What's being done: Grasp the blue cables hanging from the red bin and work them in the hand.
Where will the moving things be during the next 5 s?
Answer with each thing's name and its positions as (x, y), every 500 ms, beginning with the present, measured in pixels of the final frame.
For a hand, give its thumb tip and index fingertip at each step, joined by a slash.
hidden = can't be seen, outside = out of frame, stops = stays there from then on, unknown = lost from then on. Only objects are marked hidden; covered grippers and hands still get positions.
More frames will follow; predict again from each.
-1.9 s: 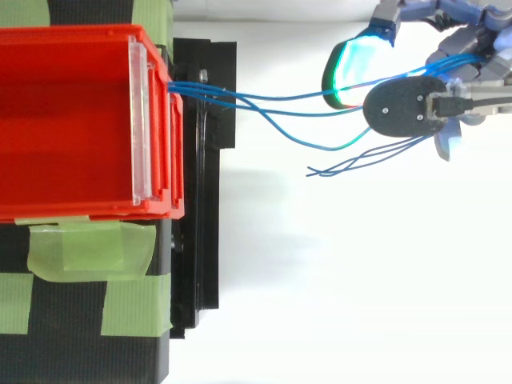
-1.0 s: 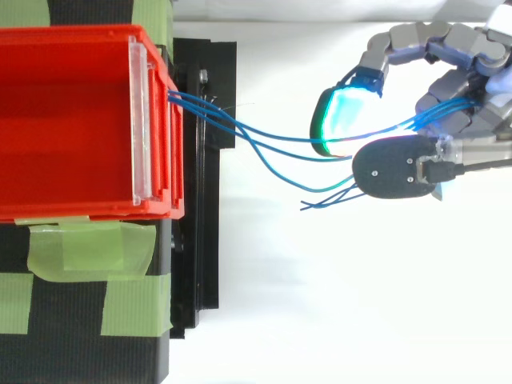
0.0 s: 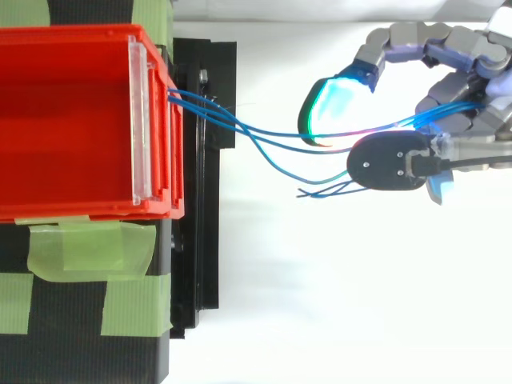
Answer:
blue cables: (334, 148) (334, 148) (334, 149) (333, 160) (336, 168) (337, 169) (338, 174) stops
robot hand: (352, 162)/(315, 138) (353, 161)/(313, 132) (354, 161)/(312, 131) (356, 173)/(313, 148) (367, 178)/(327, 166) (386, 180)/(330, 166) (395, 172)/(341, 177) (393, 170)/(342, 179) (391, 168)/(343, 181) (387, 168)/(342, 182) (381, 168)/(341, 182)

